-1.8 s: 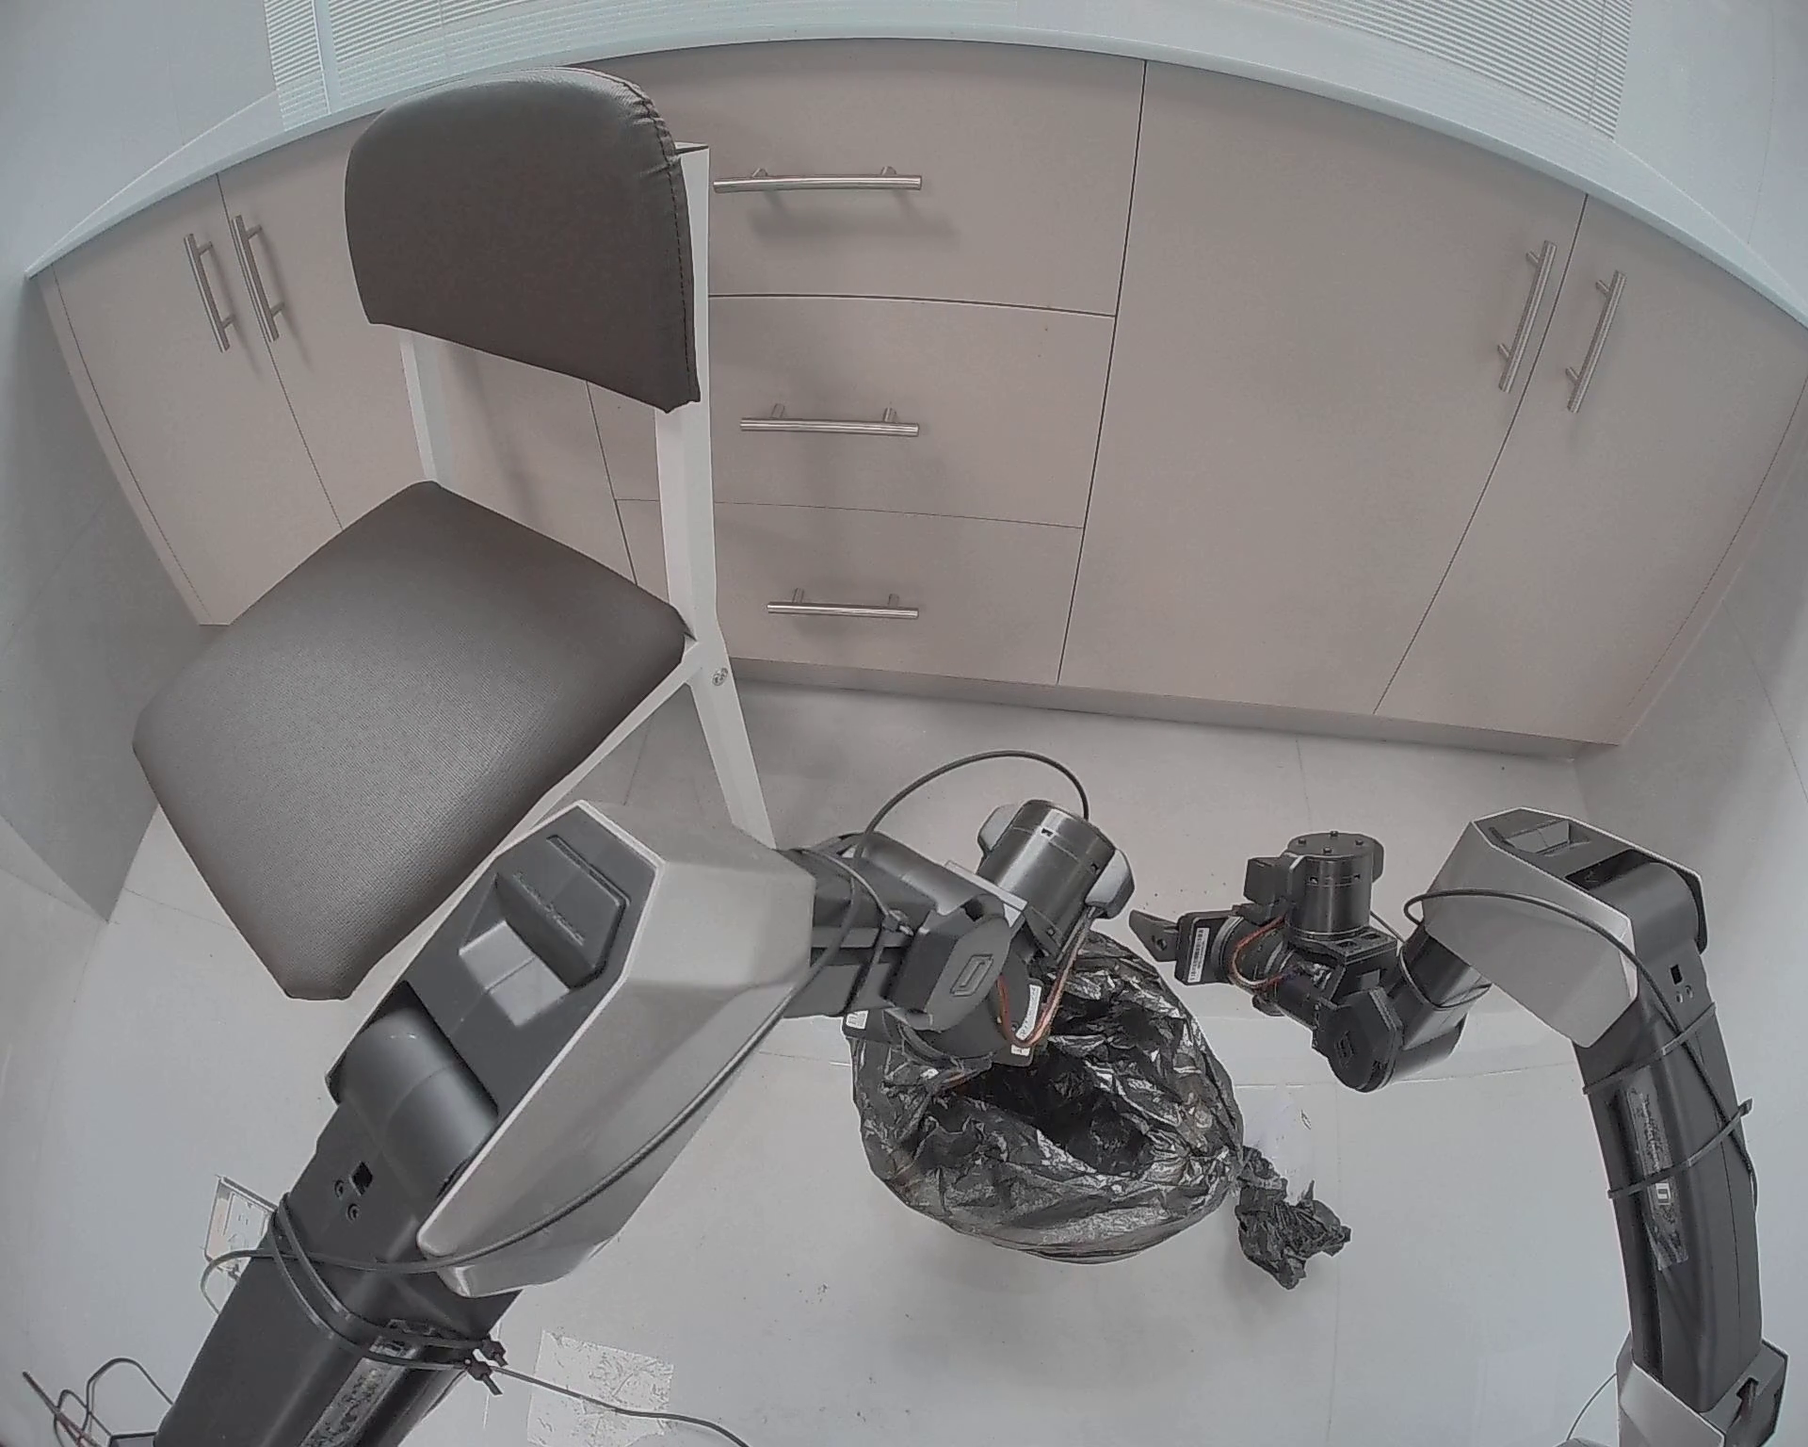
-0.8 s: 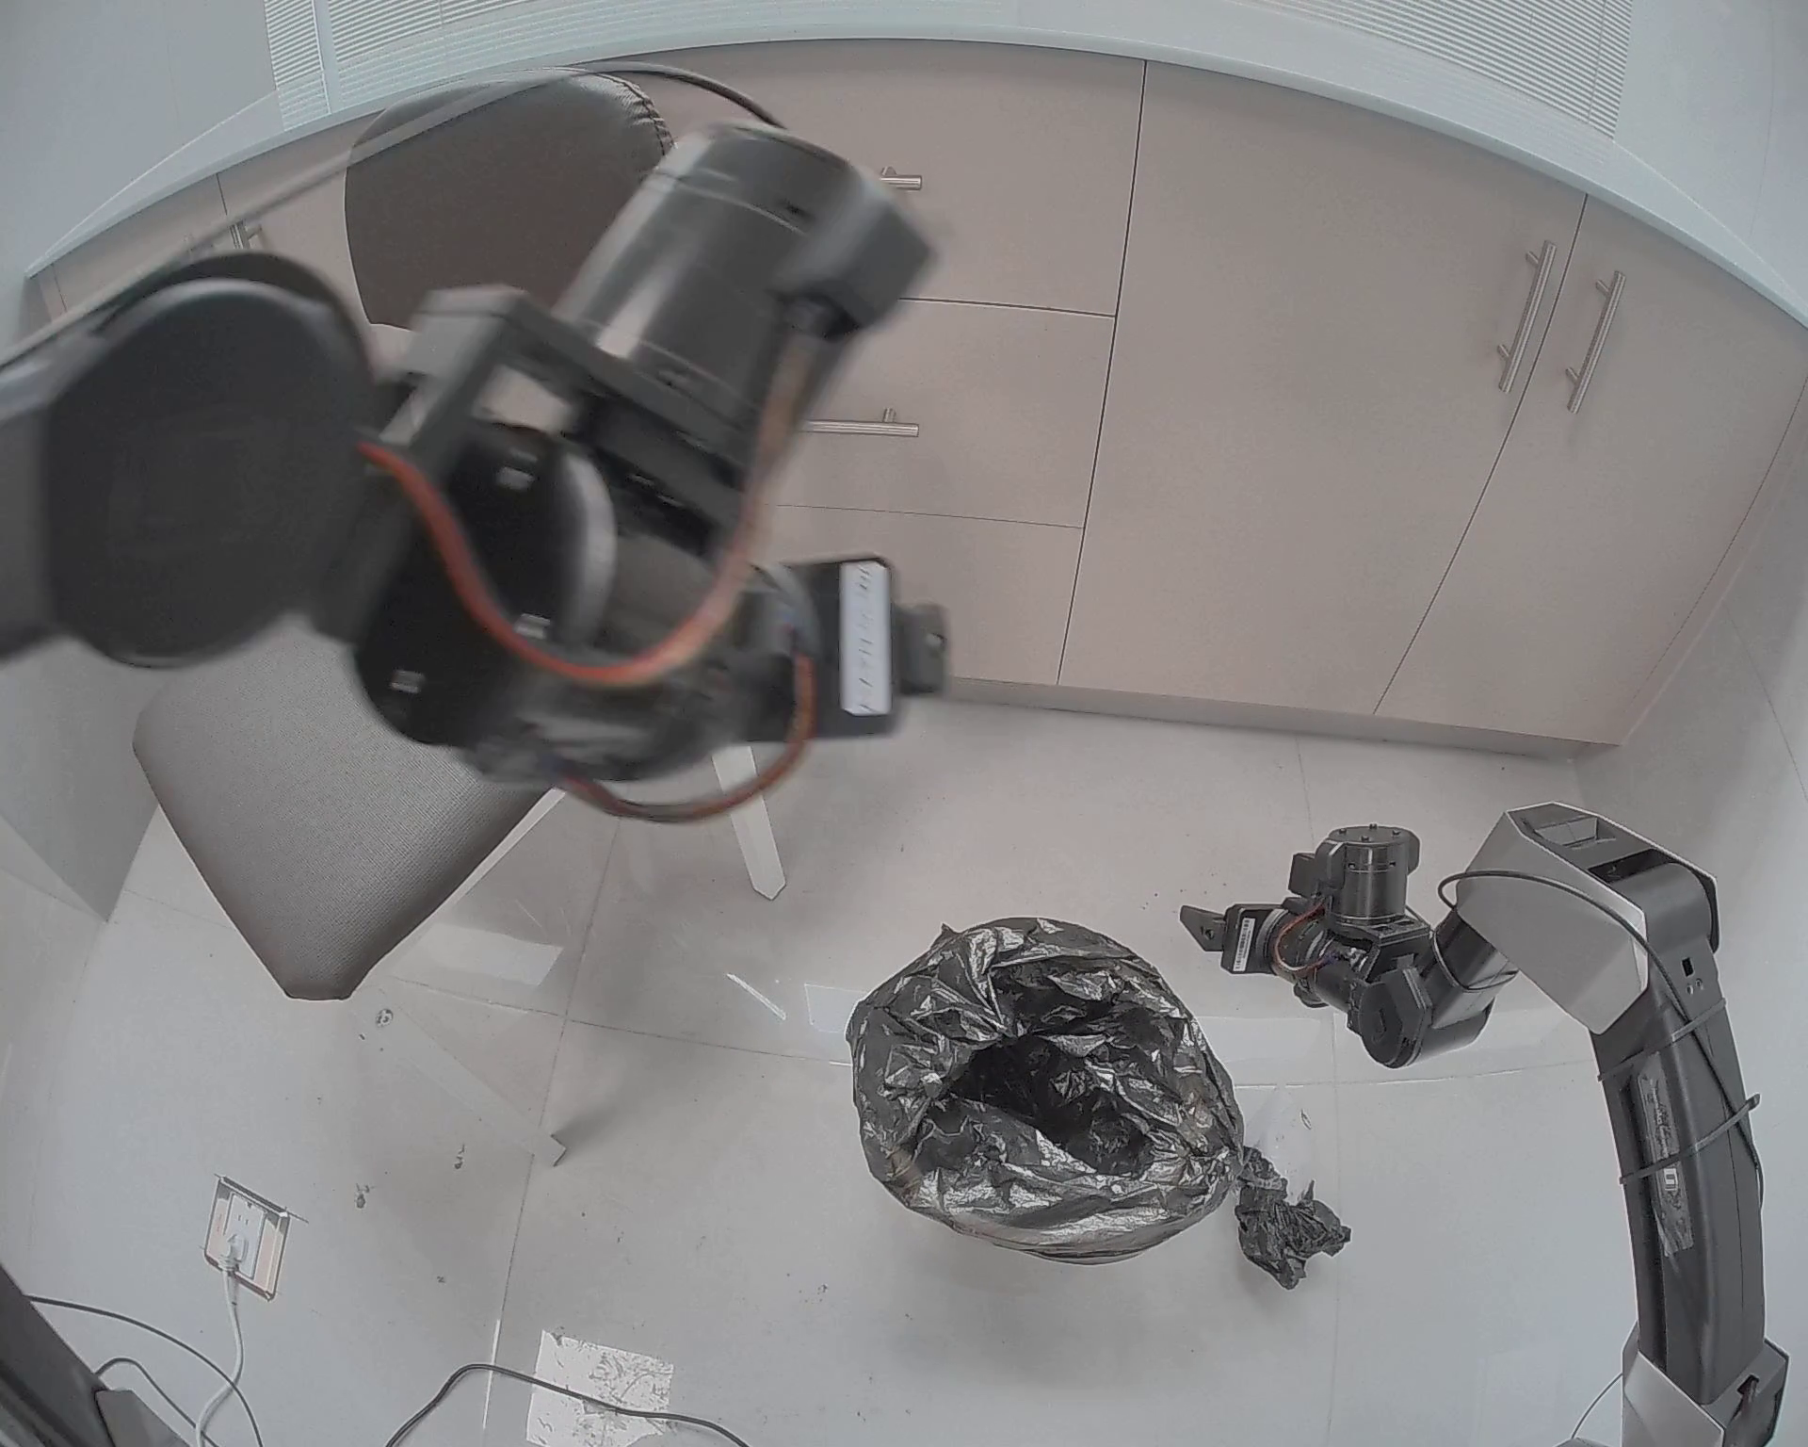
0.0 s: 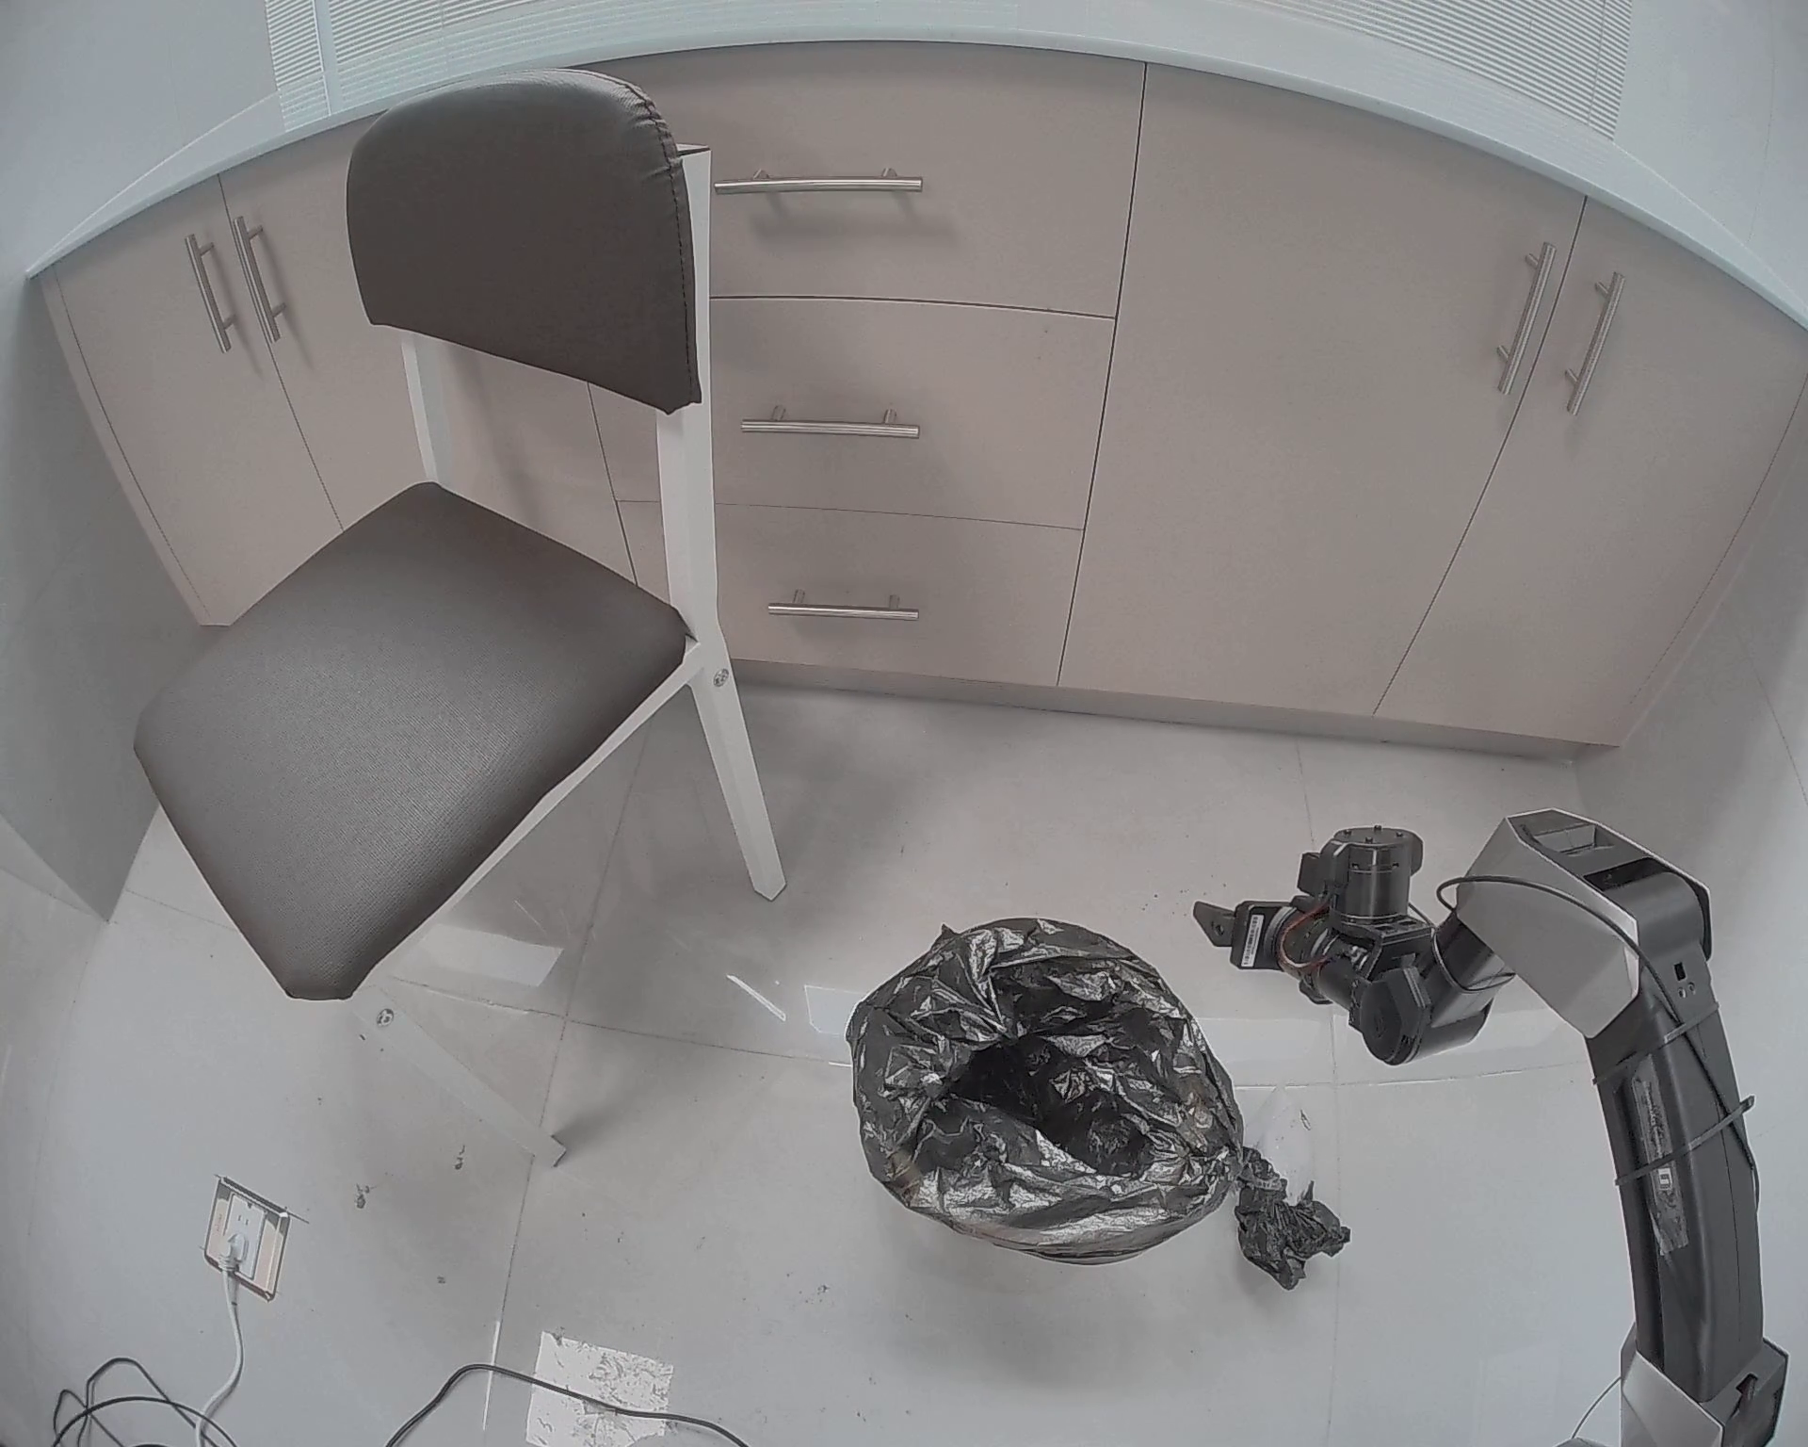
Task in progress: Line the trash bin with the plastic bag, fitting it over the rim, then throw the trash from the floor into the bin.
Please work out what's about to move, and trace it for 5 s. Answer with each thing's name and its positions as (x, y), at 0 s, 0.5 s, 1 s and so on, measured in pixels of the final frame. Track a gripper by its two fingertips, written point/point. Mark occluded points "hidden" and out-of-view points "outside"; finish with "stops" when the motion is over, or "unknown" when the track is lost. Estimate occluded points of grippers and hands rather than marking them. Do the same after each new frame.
crumpled black and white trash: (1285, 1193) (1285, 1193) (1285, 1193) (1285, 1193) (1285, 1193) (1285, 1197) (1290, 1203) (1288, 1193) (1294, 1121) (1302, 976) (1272, 882)
robot's left gripper: outside outside/(14, 1133) (39, 1215)/(132, 1214) (73, 1216)/(186, 1255) stops
robot's right gripper: (1203, 904)/(1295, 907) (1219, 858)/(1309, 866) (1226, 1054)/(1313, 1056) (1236, 1067)/(1322, 1063) (1232, 1095)/(1318, 1080) (1220, 1148)/(1304, 1121) (1241, 1148)/(1285, 1133) (1261, 1141)/(1266, 1140) (1270, 1057)/(1275, 1056) (1311, 860)/(1316, 860) (1265, 776)/(1271, 775)

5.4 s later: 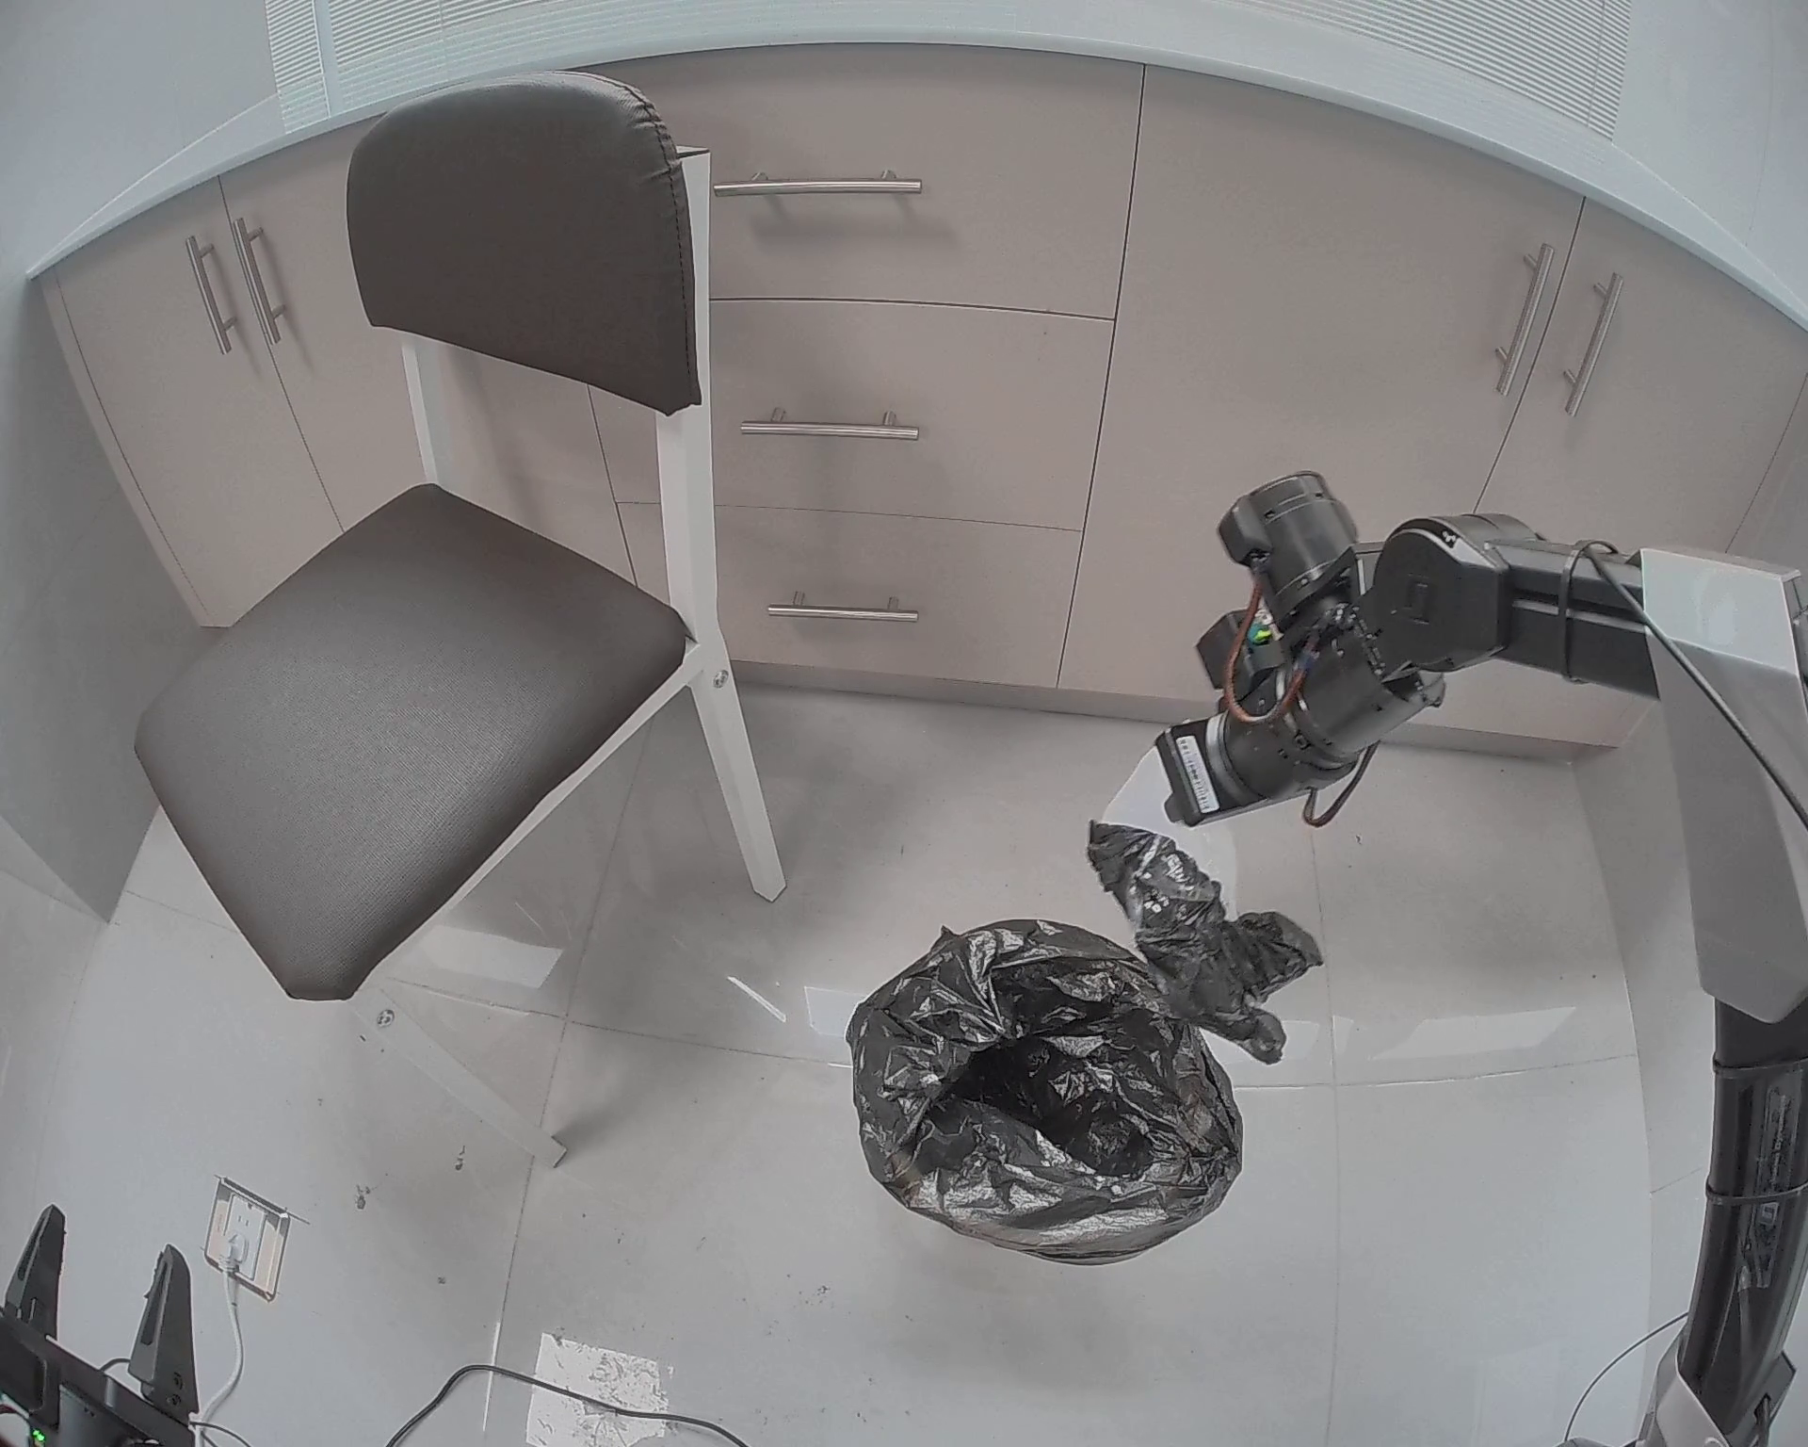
crumpled black and white trash: (1195, 904) (1057, 1029) (1052, 1063) (1048, 1097) (1051, 1108) (1051, 1102) (1051, 1111) (1052, 1122) stops
robot's right gripper: (1169, 810)/(1177, 808) (1039, 948)/(1046, 945) (1035, 1060)/(1041, 1057) (985, 1118)/(1096, 1060) (1021, 1185)/(1130, 1124) (1007, 1113)/(1122, 1054) (1046, 1050)/(1051, 1047) (1025, 1079)/(1029, 1076) (1028, 1095)/(1032, 1093) (1012, 1013)/(1016, 1010) (1068, 1100)/(1073, 1097)

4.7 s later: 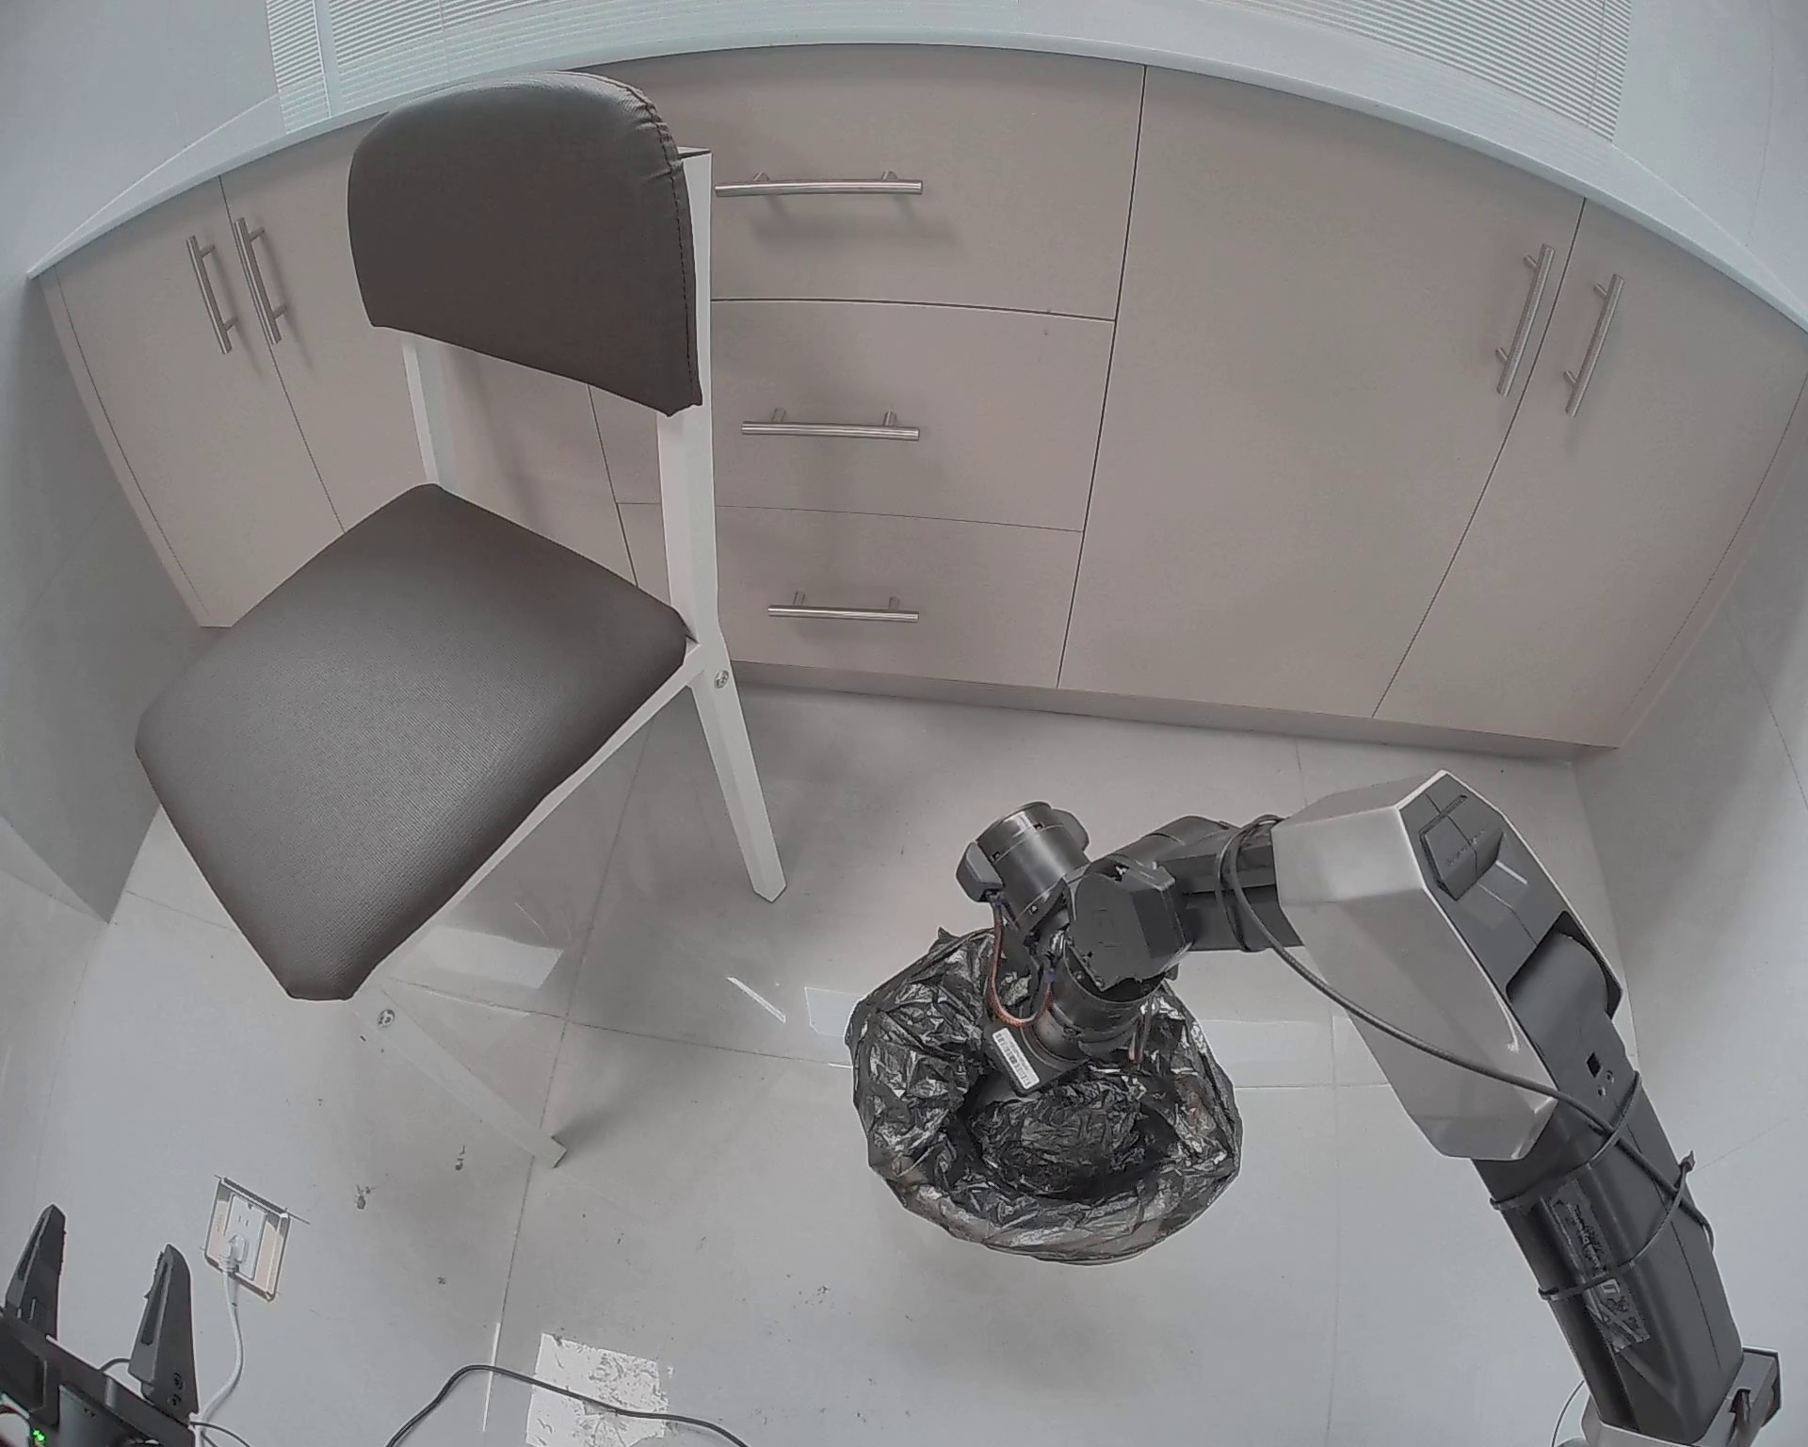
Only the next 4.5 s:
robot's left gripper: (63, 1215)/(174, 1252) (63, 1214)/(174, 1252) (76, 1213)/(201, 1273) stops
robot's right gripper: (1047, 1051)/(1051, 1049) (1074, 1142)/(1078, 1140) (1076, 1166)/(1080, 1163) (1067, 1096)/(1071, 1093) (1209, 953)/(1214, 950) (1647, 761)/(1652, 756) outside outside stops

